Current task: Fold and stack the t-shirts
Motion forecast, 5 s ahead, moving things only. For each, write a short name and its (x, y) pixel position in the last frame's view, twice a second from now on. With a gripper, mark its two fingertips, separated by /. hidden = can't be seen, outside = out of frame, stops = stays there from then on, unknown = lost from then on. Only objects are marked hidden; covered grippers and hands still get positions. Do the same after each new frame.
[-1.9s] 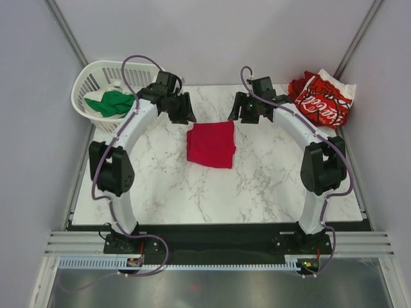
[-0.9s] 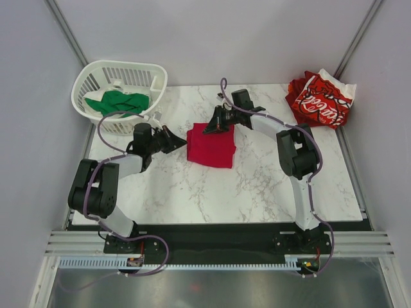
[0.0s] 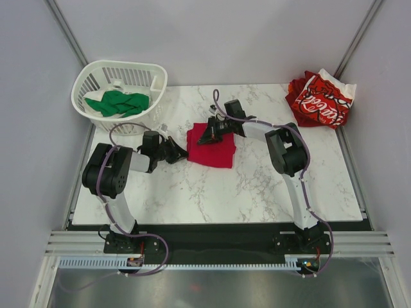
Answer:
folded crimson t-shirt: (211, 145) (212, 147) (212, 144) (211, 143) (213, 142) (214, 142) (215, 144) (226, 154) (231, 160) (231, 160) (228, 162)
robot's left gripper: (190, 154)/(190, 154) (192, 158)/(192, 158) (199, 163)/(199, 163) (204, 196)/(204, 196) (207, 152)/(207, 152) (213, 153)/(213, 153) (206, 169)/(206, 169) (201, 176)/(201, 176) (195, 175)/(195, 175) (174, 172)/(174, 172) (159, 173)/(159, 173)
robot's right gripper: (199, 143)/(199, 143) (194, 142)/(194, 142) (189, 146)/(189, 146) (189, 144)/(189, 144) (195, 131)/(200, 135) (230, 140)/(233, 142) (234, 152)/(236, 154) (238, 170)/(243, 173) (246, 148)/(262, 154) (249, 146)/(262, 152) (246, 147)/(246, 147)

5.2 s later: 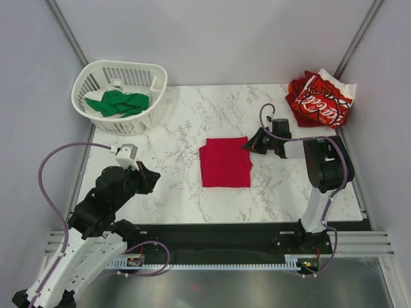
folded crimson t-shirt: (226, 162) (241, 125) (250, 103) (278, 84) (320, 83) (320, 90) stops
robot's right gripper: (243, 147)/(243, 147) (245, 108)/(245, 108) (252, 85)/(252, 85) (288, 60)/(288, 60) (325, 79)/(329, 87) (338, 82)/(347, 96) (356, 61)/(360, 66) (317, 91)/(319, 94) (325, 88)/(328, 91) (329, 75)/(340, 84) (335, 62)/(350, 73)

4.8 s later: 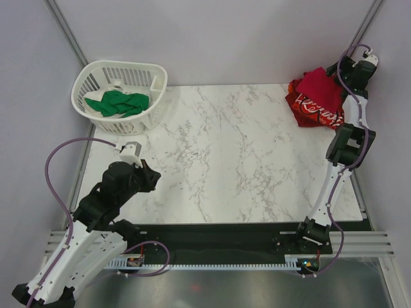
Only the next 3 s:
robot's left gripper: (159, 173)/(159, 173) (157, 173)/(157, 173) (156, 173)/(156, 173) (157, 173)/(157, 173) (149, 173)/(165, 173) (148, 143)/(171, 145) (140, 112)/(162, 110)
robot's right gripper: (330, 69)/(344, 78) (355, 56)/(357, 58) (331, 89)/(331, 89) (342, 107)/(344, 109) (302, 82)/(317, 92) (253, 156)/(270, 157) (261, 159)/(281, 162)

